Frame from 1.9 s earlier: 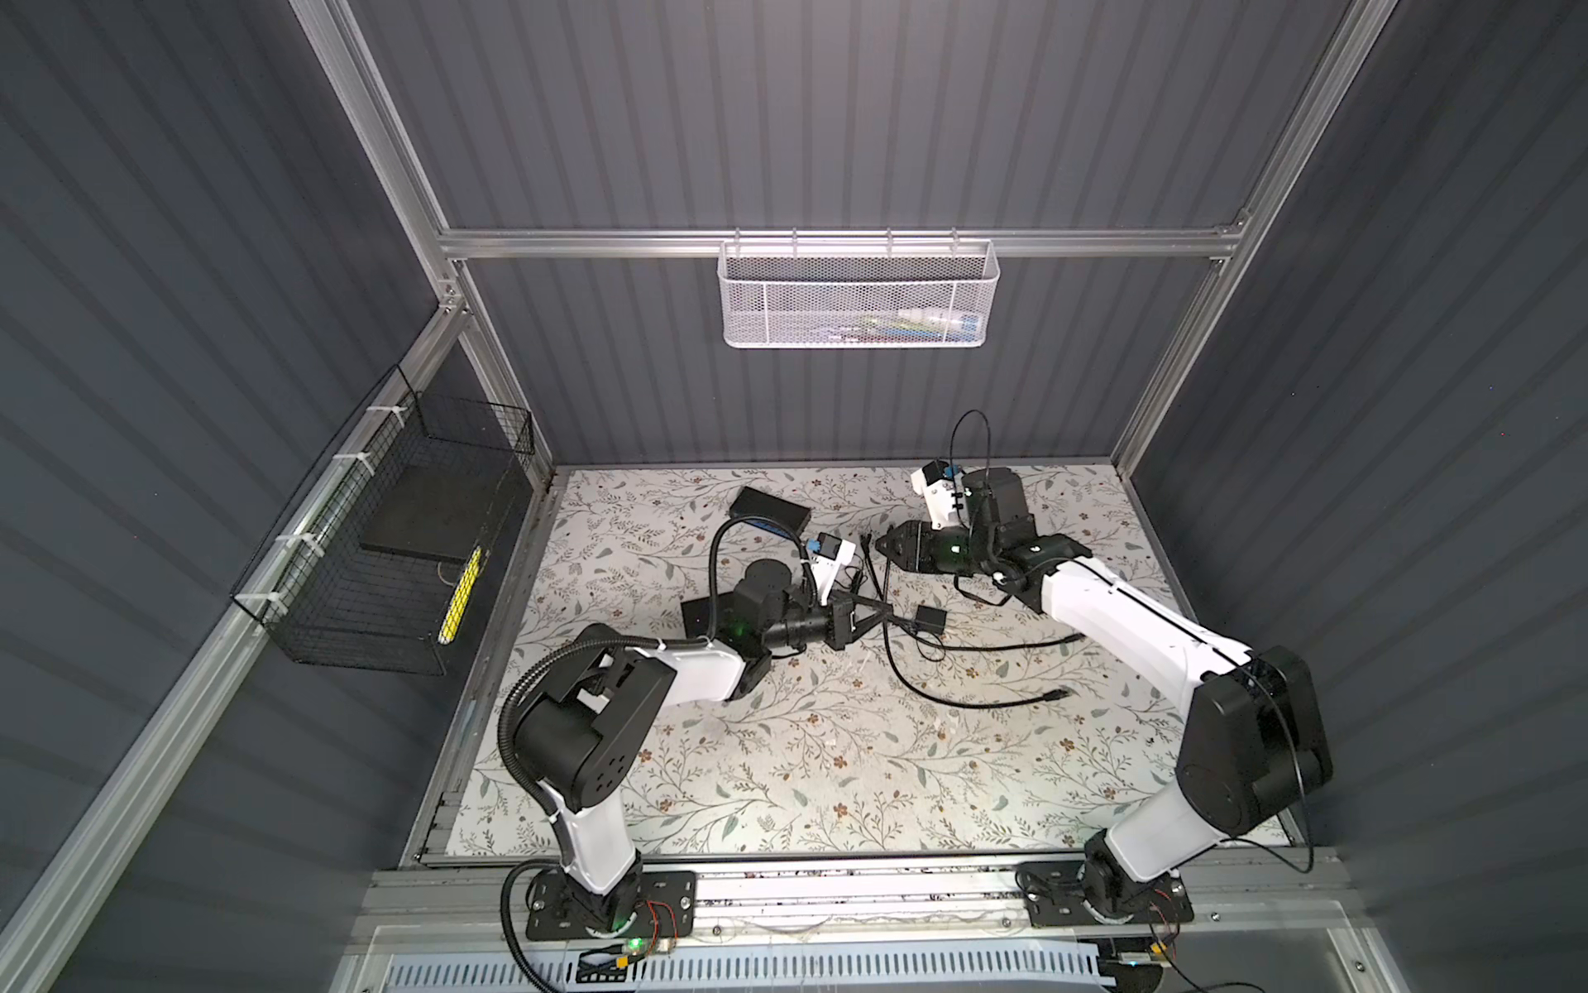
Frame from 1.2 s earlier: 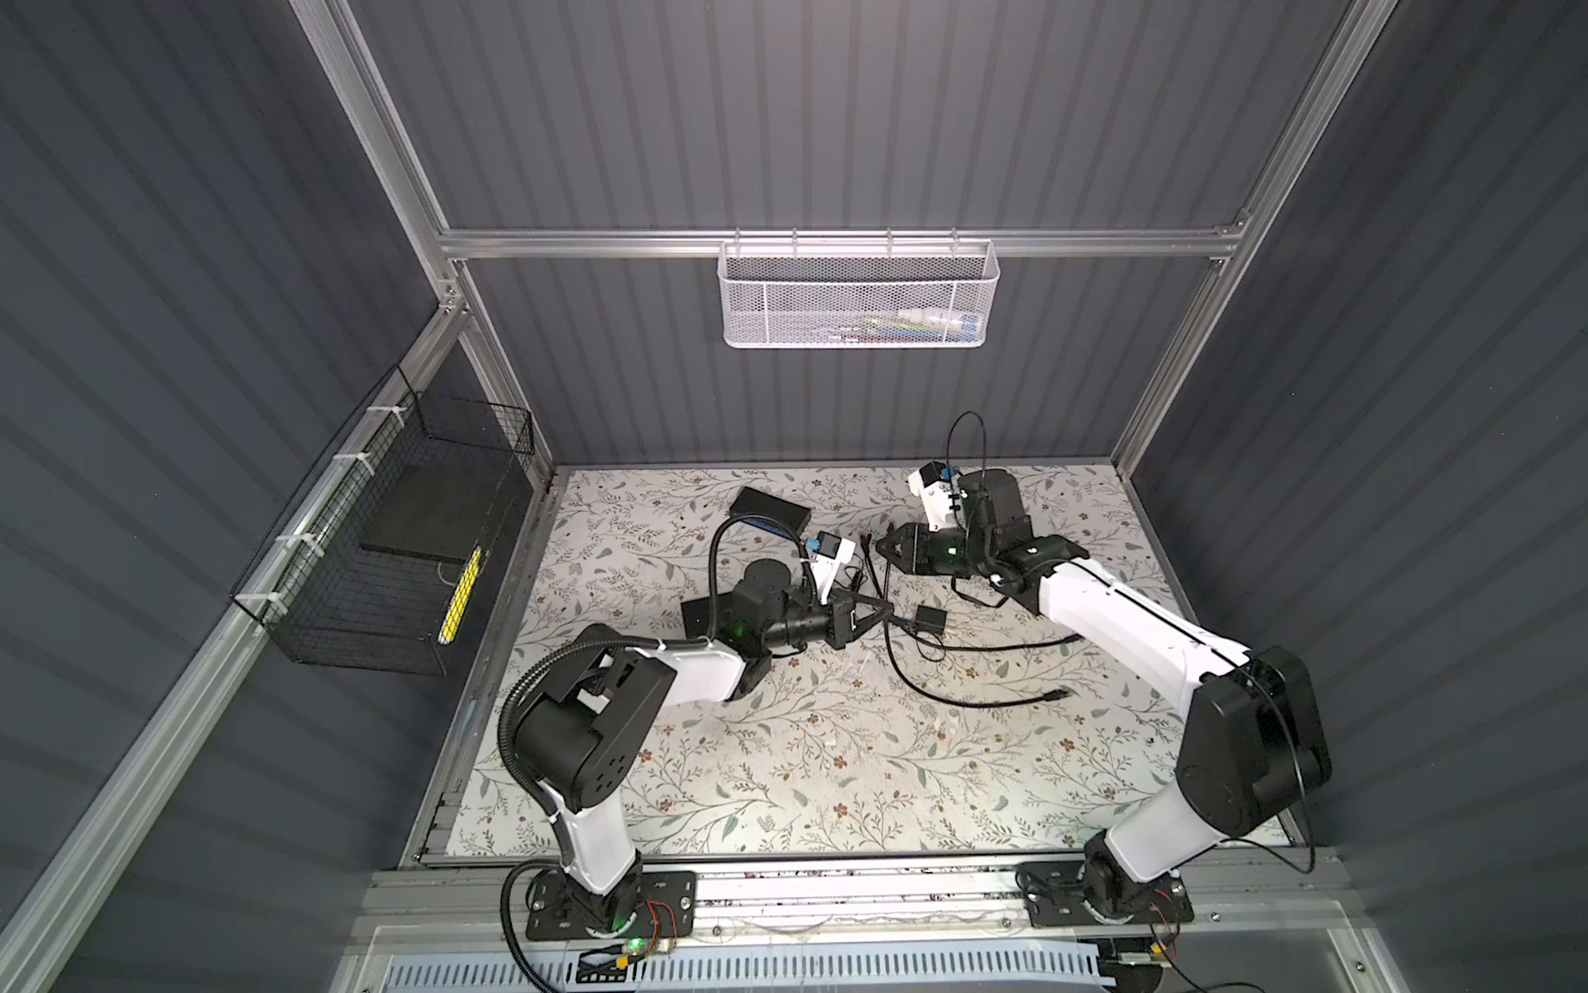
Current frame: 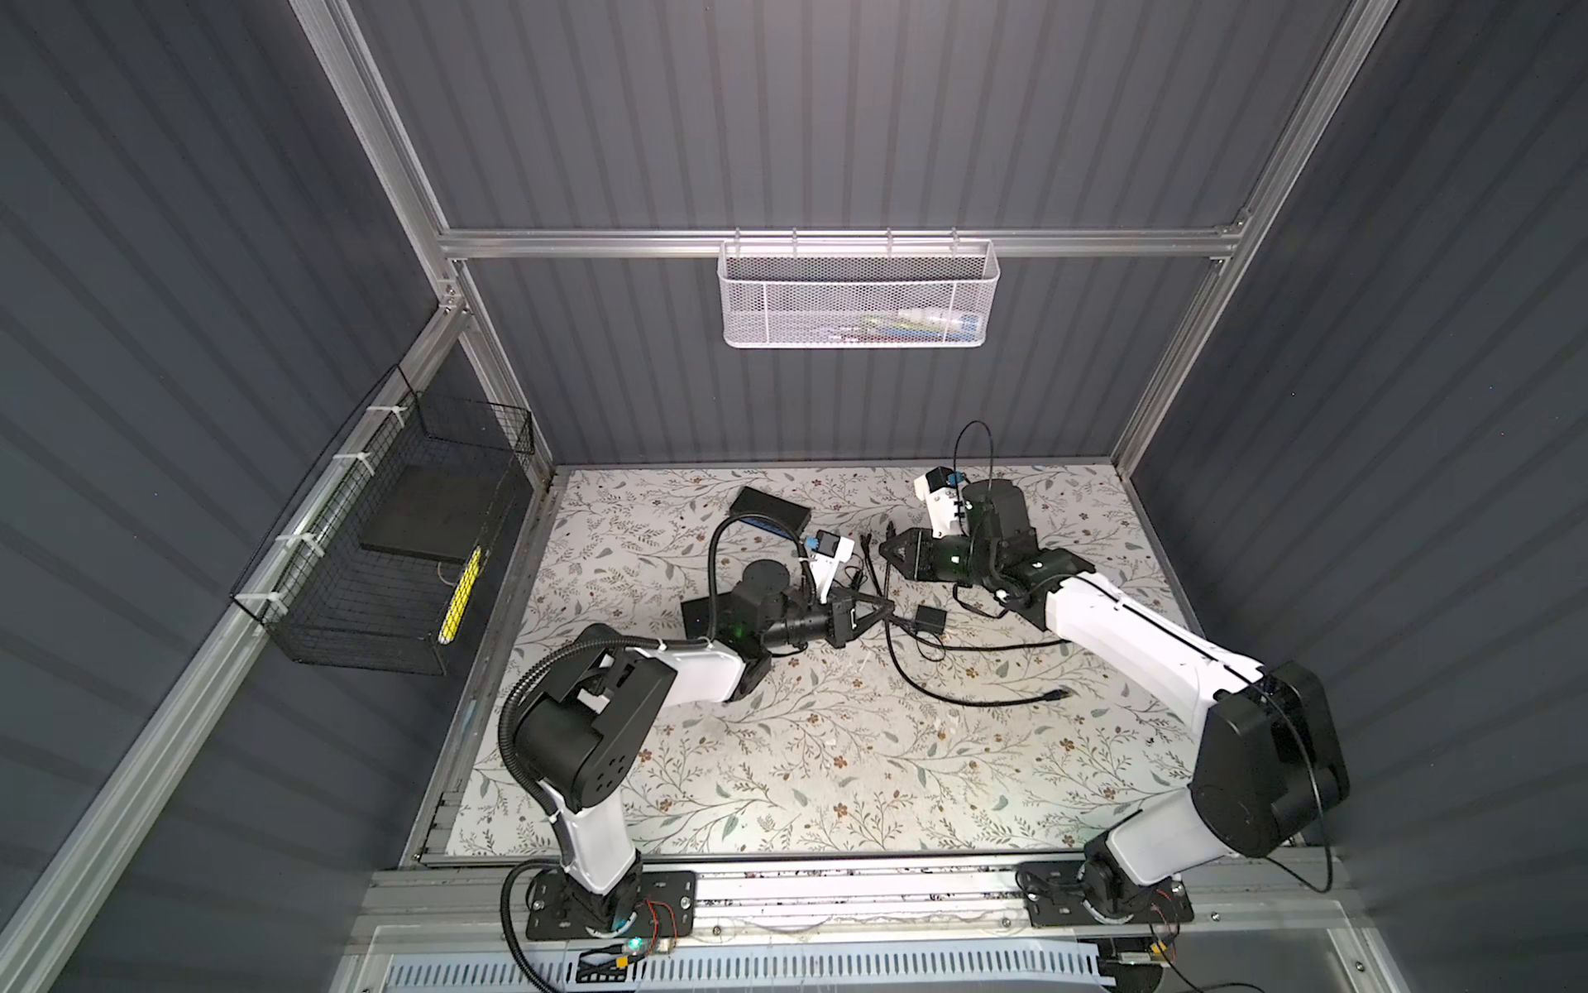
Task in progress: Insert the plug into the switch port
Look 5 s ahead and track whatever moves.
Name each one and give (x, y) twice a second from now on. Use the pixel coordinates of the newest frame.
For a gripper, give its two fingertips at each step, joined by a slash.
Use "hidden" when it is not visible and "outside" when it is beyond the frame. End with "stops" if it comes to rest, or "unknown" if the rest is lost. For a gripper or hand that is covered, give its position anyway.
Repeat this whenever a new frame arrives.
robot's left gripper: (892, 604)/(893, 605) (892, 603)/(893, 604) (892, 603)/(893, 603) (892, 604)/(893, 604) (858, 583)/(870, 589) (735, 568)/(756, 566) (704, 576)/(726, 571) (693, 571)/(712, 568) (698, 566)/(716, 563) (715, 585)/(730, 582) (716, 605)/(731, 601)
robot's right gripper: (880, 549)/(887, 550) (884, 546)/(890, 546) (882, 541)/(891, 542) (881, 543)/(885, 543) (885, 567)/(889, 566) (874, 591)/(877, 588) (850, 624)/(854, 620) (796, 659)/(800, 656) (776, 656)/(780, 653) stops

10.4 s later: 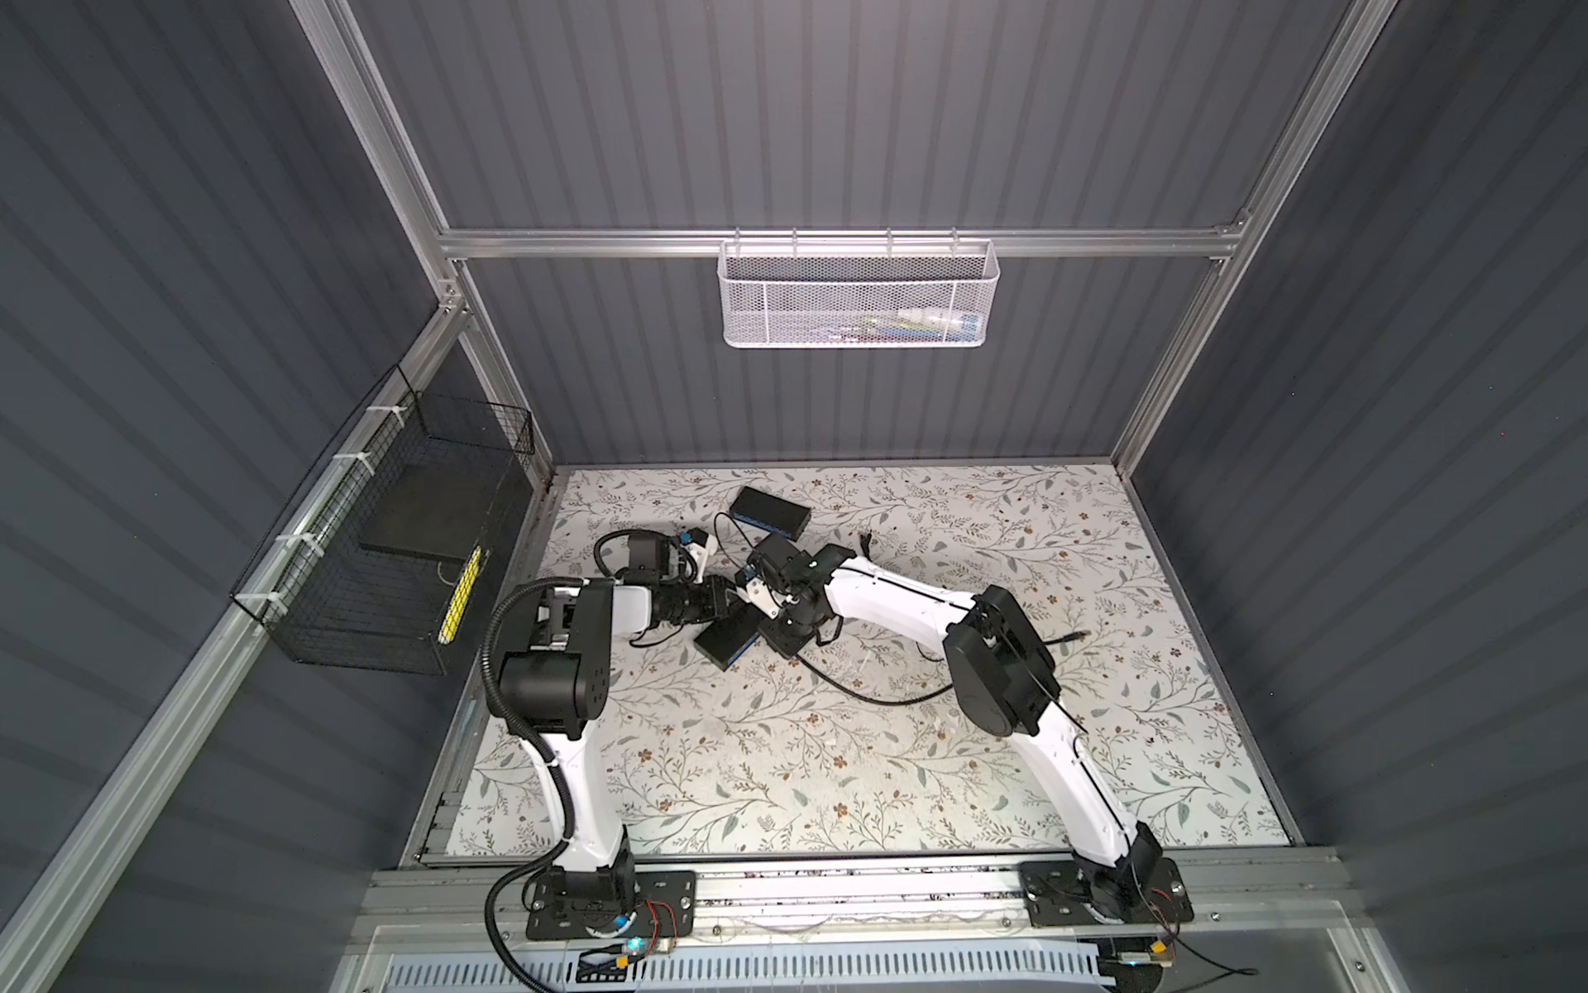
black network switch: (732, 633) (733, 633) (735, 633) (736, 633) (739, 631) (741, 629) (746, 624) (749, 621) stops
robot's left gripper: (742, 603)/(753, 600) (743, 603)/(754, 601) (744, 603)/(754, 600) (747, 603)/(757, 600) (750, 601)/(760, 598) (751, 598)/(761, 596) (757, 594)/(768, 592) (762, 590)/(772, 588) stops

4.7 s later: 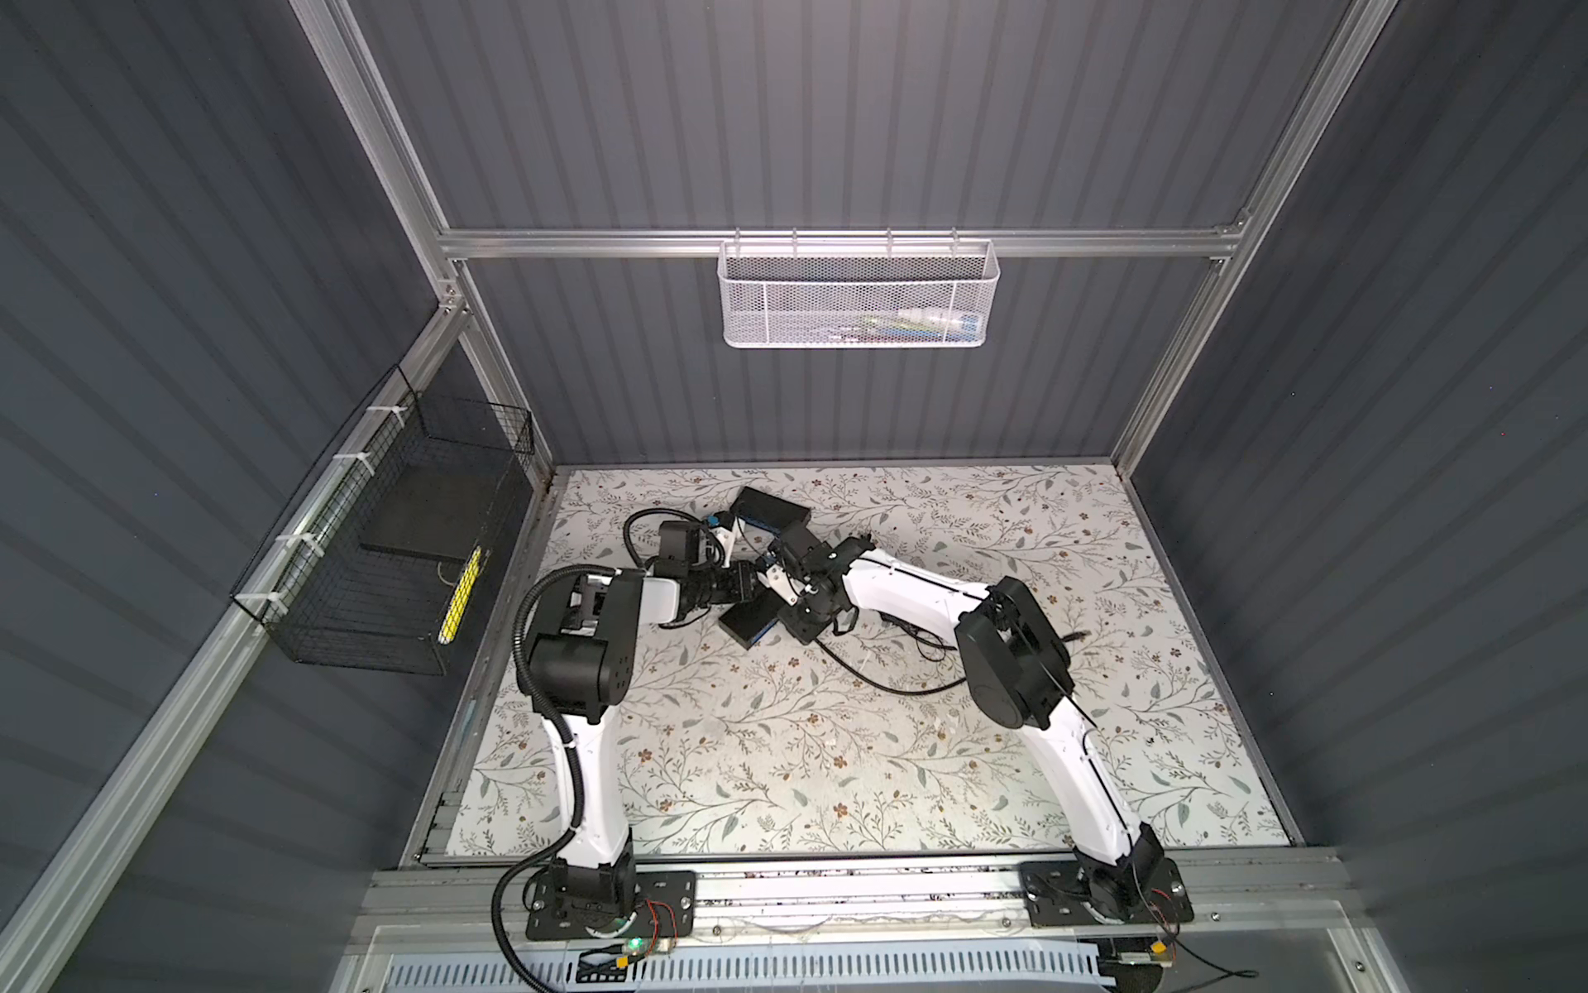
black network switch: (754, 613) (759, 613) (762, 613) (764, 613) (767, 613) (767, 613) (769, 613) (769, 613) (769, 613) (772, 620) (784, 628)
robot's right gripper: (793, 629)/(797, 625) (797, 628)/(801, 625) (799, 625)/(803, 622) (800, 630)/(804, 627) (803, 630)/(807, 626) (803, 627)/(807, 624) (804, 626)/(808, 623) (805, 625)/(809, 622) (805, 624)/(809, 621) (793, 610)/(802, 603) (859, 587)/(876, 579)

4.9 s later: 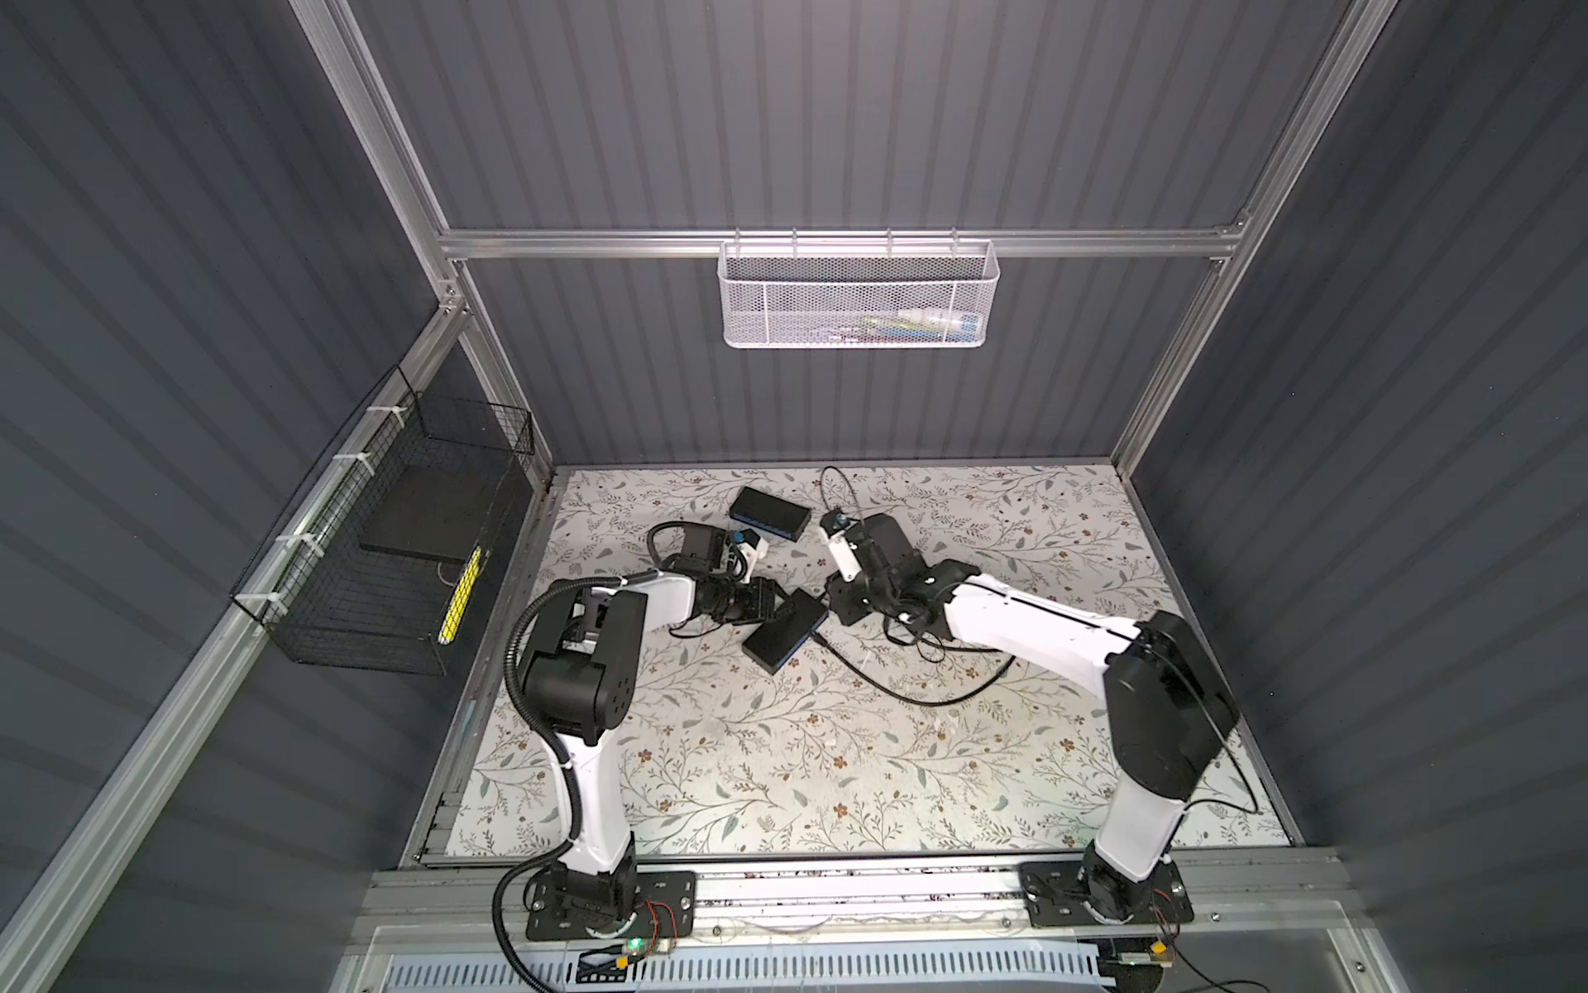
black ethernet cable: (938, 703) (938, 703) (938, 703) (938, 703) (936, 700) (923, 696) (857, 665) (803, 637) (763, 620) stops
black network switch: (784, 628) (784, 628) (784, 628) (784, 630) (782, 631) (765, 635) (696, 634) (641, 642) (602, 647) (598, 644) (611, 639)
black power adapter: hidden (846, 603) (846, 603) (846, 603) (846, 603) (846, 603) (798, 589) (725, 574) (668, 572) (650, 574) (646, 576)
black power adapter: (930, 621) (930, 621) (930, 621) (930, 621) (930, 621) (930, 621) (923, 615) (908, 599) (873, 578) (858, 571) (858, 571)
black ethernet cable: (945, 645) (945, 645) (945, 645) (945, 645) (945, 645) (945, 645) (945, 645) (944, 645) (918, 637) (906, 633) (906, 633)
robot's left gripper: (772, 609)/(792, 606) (745, 599)/(788, 607) (743, 608)/(790, 632) (760, 617)/(801, 646) (764, 621)/(797, 649) (750, 632)/(779, 651) (678, 641)/(714, 647) (626, 646)/(663, 636) (576, 660)/(612, 641) (589, 643)/(630, 623) (595, 612)/(642, 596)
robot's right gripper: (827, 588)/(841, 579) (931, 564)/(959, 558) (923, 593)/(955, 584) (921, 600)/(955, 591) (930, 598)/(962, 589) (934, 605)/(966, 597) (932, 607)/(964, 599) (932, 603)/(965, 596) (924, 589)/(958, 583) (891, 595)/(922, 585) (866, 630)/(890, 615)

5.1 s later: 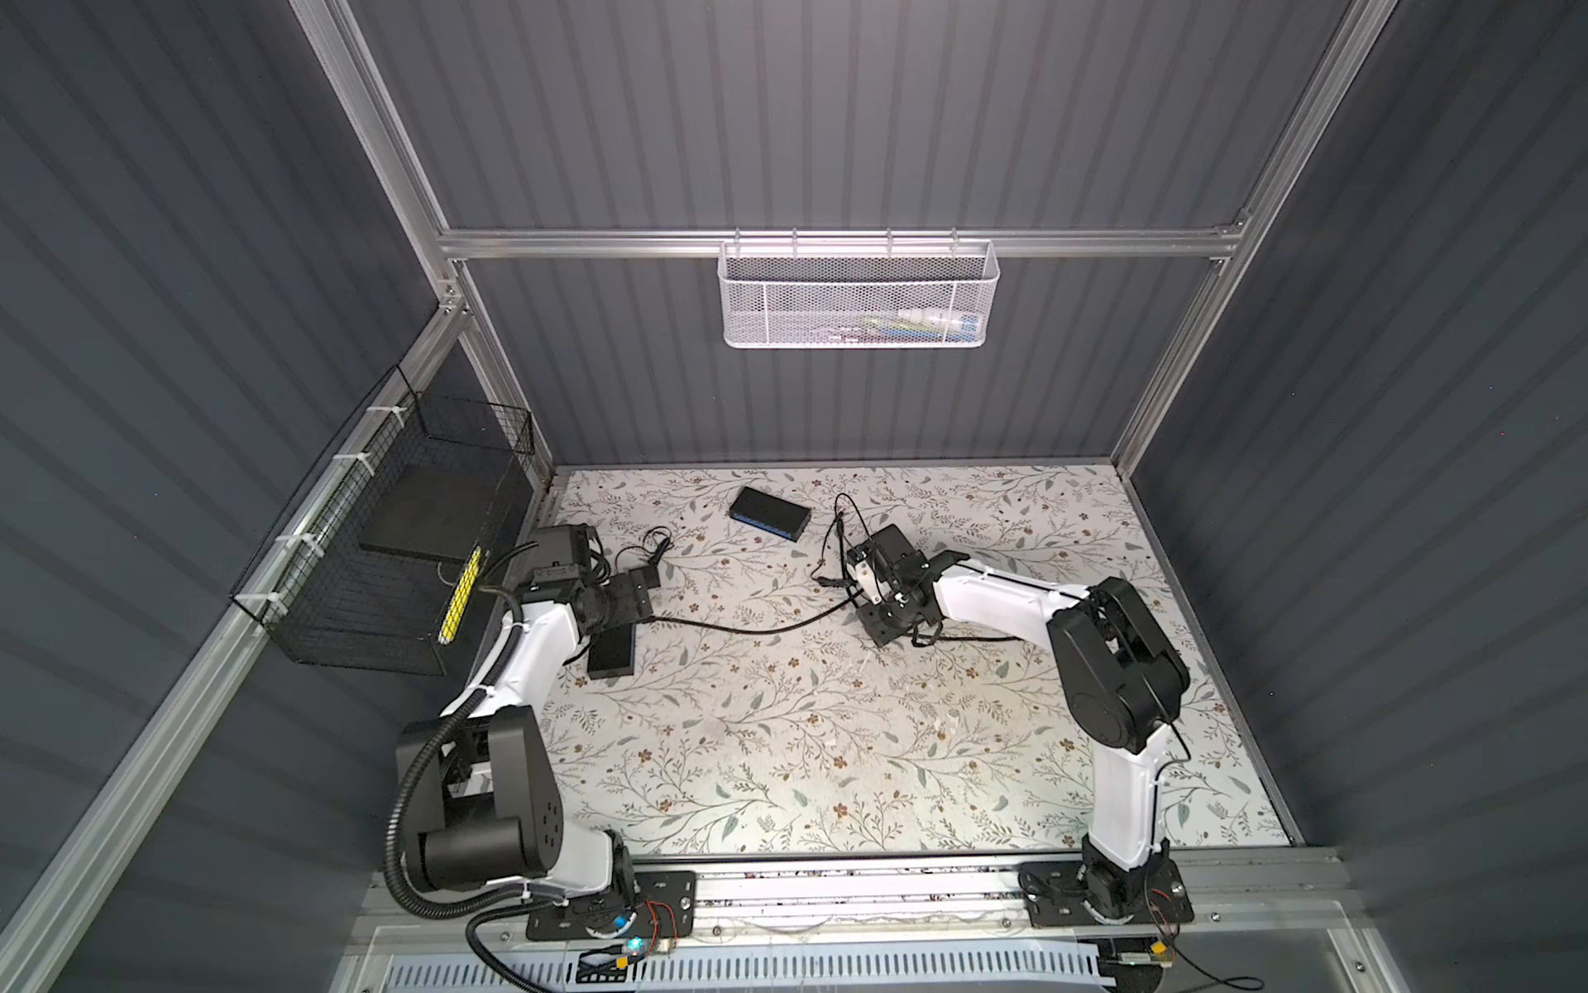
black ethernet cable: (757, 631) (763, 629) (777, 630) (790, 634) (793, 638) (788, 636) (781, 626) (756, 647) (714, 659) (677, 647) (658, 643)
black network switch: (613, 638) (615, 636) (622, 631) (631, 626) (635, 626) (635, 626) (634, 626) (617, 627) (583, 633) (565, 634) (561, 636)
black ethernet cable: (906, 633) (914, 640) (934, 651) (958, 657) (974, 653) (990, 653) stops
robot's left gripper: (600, 612)/(647, 597) (709, 609)/(754, 616) (778, 603)/(815, 624) (828, 592)/(858, 618) (851, 610)/(878, 639) (844, 609)/(861, 624) (818, 609)/(823, 612) (812, 618)/(813, 619) (745, 600)/(746, 600) (707, 590)/(708, 590) (697, 582)/(701, 581)
robot's right gripper: (867, 631)/(889, 616) (877, 629)/(885, 624) (917, 627)/(919, 626) (935, 628)/(938, 628) (956, 626)/(960, 626) (969, 623)/(981, 624) (979, 611)/(1001, 612) (983, 603)/(1006, 605) (977, 600)/(1000, 601) (963, 602)/(986, 602) (950, 584)/(974, 583)

